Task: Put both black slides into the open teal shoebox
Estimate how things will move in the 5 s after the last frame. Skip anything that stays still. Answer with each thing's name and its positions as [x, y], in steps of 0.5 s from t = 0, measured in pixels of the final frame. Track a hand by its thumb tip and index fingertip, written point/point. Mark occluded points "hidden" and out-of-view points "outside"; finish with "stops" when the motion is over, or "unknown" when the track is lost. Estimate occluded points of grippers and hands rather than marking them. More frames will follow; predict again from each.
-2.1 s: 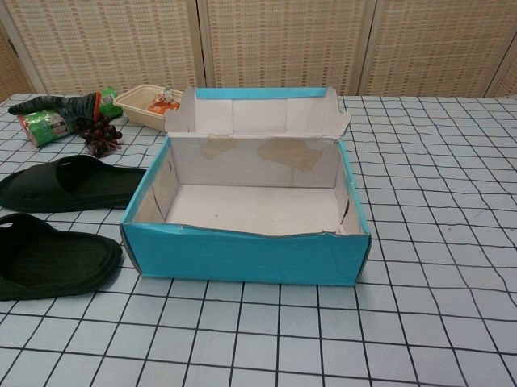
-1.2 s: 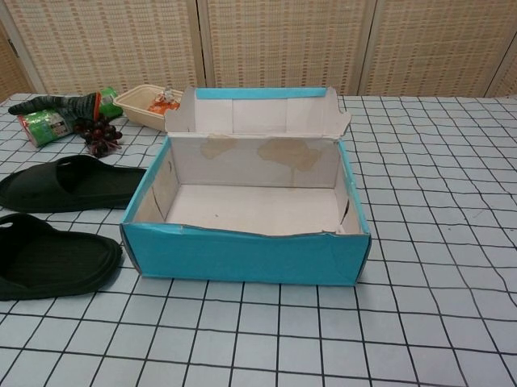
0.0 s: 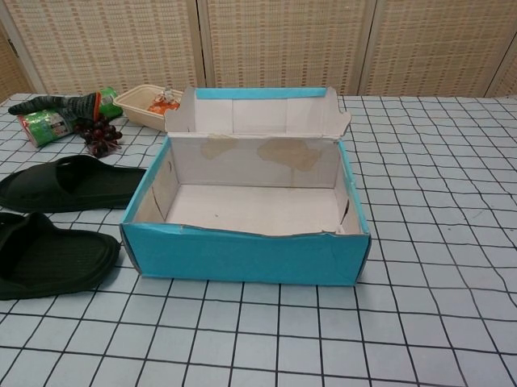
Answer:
black slide sandal: [42, 256] [41, 252] [34, 225] [49, 148] [133, 116] [224, 130] [237, 158] [242, 172] [236, 185] [231, 199] [232, 197]
teal shoebox: [248, 193] [247, 193] [247, 193] [247, 193] [247, 193] [247, 193] [244, 191] [240, 189] [231, 183] [226, 193] [226, 195]
left robot hand: [0, 270]/[26, 219] [0, 266]/[19, 218] [0, 238]/[8, 195] [14, 160]/[31, 113] [90, 126]/[110, 74] [183, 138]/[199, 89] [208, 165]/[222, 126] [216, 177]/[230, 140] [210, 189]/[226, 152] [206, 199]/[225, 165] [206, 195]/[229, 154]

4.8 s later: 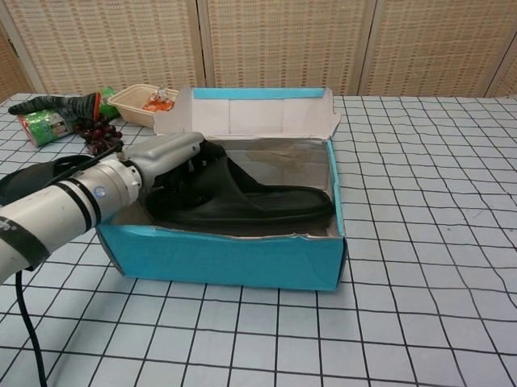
black slide sandal: [235, 197] [228, 197] [229, 202] [233, 206] [235, 208] [232, 200] [230, 196] [229, 195] [226, 196] [220, 197] [221, 202]
teal shoebox: [229, 194] [221, 196] [223, 200] [228, 202] [232, 204] [229, 203] [228, 204] [227, 203] [224, 202] [218, 199] [219, 199]
left robot hand: [209, 198]/[228, 162] [200, 191]/[230, 142] [205, 193]/[235, 141] [210, 196]/[239, 139] [215, 197]/[242, 138] [211, 189]/[237, 131] [207, 188]/[234, 131] [204, 187]/[232, 130] [202, 186]/[231, 128] [205, 188]/[236, 127] [211, 177]/[241, 116]
right robot hand: outside outside [515, 222]/[450, 142] [423, 252]/[355, 173] [366, 268]/[301, 195] [362, 271]/[296, 200] [349, 236]/[280, 158] [311, 216]/[244, 169] [295, 224]/[233, 192] [290, 231]/[233, 199] [291, 237]/[238, 206]

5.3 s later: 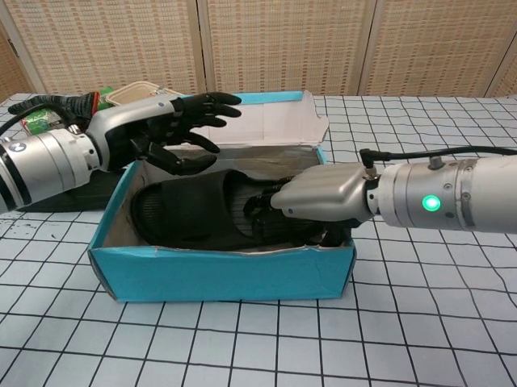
black slide sandal: [74, 185] [74, 185] [74, 185] [74, 185] [74, 185] [74, 185] [71, 184] [57, 163] [43, 111] [74, 74] [161, 98]
left robot hand: [217, 157]/[242, 101] [188, 120]/[211, 63] [143, 101]/[165, 43] [60, 141]/[85, 82] [27, 180]/[68, 124] [21, 200]/[72, 147] [25, 199]/[71, 154] [15, 177]/[50, 139] [2, 128]/[29, 85] [24, 94]/[61, 45] [103, 117]/[137, 69]
right robot hand: [297, 243]/[245, 214] [295, 229]/[243, 187] [327, 170]/[271, 125] [475, 88]/[419, 35] [515, 70]/[480, 10] [515, 80]/[491, 17] [515, 101]/[486, 37] [515, 111]/[481, 48] [515, 123]/[473, 60] [515, 134]/[462, 71] [515, 129]/[470, 65]

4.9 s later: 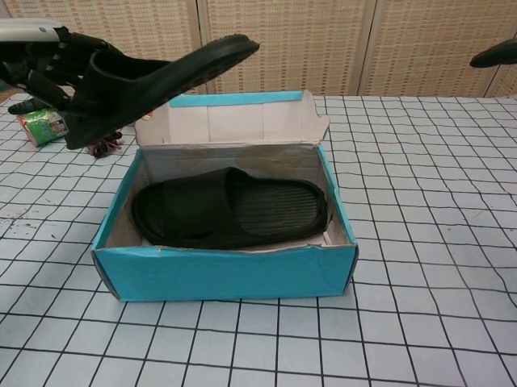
black slide sandal: [228, 209] [228, 209] [227, 210] [226, 216] [219, 218] [208, 217] [203, 217] [209, 221] [219, 222] stops
black slide sandal: [152, 90] [192, 124] [210, 144] [218, 174] [214, 190] [203, 209] [196, 224] [201, 231] [213, 229] stops
teal shoebox: [227, 202] [227, 202] [226, 202] [222, 204] [213, 204] [202, 204] [198, 204] [203, 208] [213, 210] stops
left robot hand: [93, 110]/[128, 61] [136, 141]/[168, 95] [154, 159]/[186, 113] [167, 186]/[199, 144] [163, 204]/[197, 161] [147, 227]/[191, 181] [136, 246]/[191, 199] [138, 254]/[202, 184] [149, 245]/[211, 175] [152, 201]/[207, 136] [160, 184]/[217, 121]
right robot hand: [515, 127]/[470, 64] [515, 134]/[466, 70] [515, 138]/[458, 74] [515, 135]/[462, 71] [515, 137]/[460, 74] [515, 137]/[460, 74] [515, 139]/[459, 76] [515, 140]/[460, 76] [515, 136]/[462, 72] [515, 132]/[463, 69] [515, 137]/[462, 74]

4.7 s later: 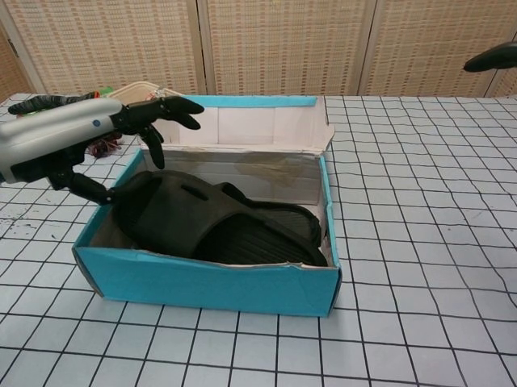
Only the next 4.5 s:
black slide sandal: [221, 220] [221, 220] [221, 221] [197, 238] [183, 249] [166, 266] [157, 275] stops
black slide sandal: [212, 226] [212, 226] [213, 231] [183, 260] [168, 281] [149, 305] [138, 316] stops
teal shoebox: [217, 210] [217, 210] [217, 211] [181, 230] [163, 243] [149, 263] [143, 274] stops
left robot hand: [152, 177]/[204, 110] [166, 188]/[226, 128] [168, 211]/[216, 193] [162, 214]/[205, 202] [156, 223]/[197, 220] [156, 242]/[195, 242] [160, 234]/[200, 216] [121, 175]/[160, 129] [40, 92]/[69, 23] outside
right robot hand: [515, 131]/[464, 68] [515, 141]/[461, 77] [515, 144]/[465, 81] [515, 137]/[467, 74] [515, 131]/[467, 68] [515, 115]/[476, 51] [515, 107]/[481, 43] [515, 113]/[486, 49] [515, 123]/[498, 59] outside

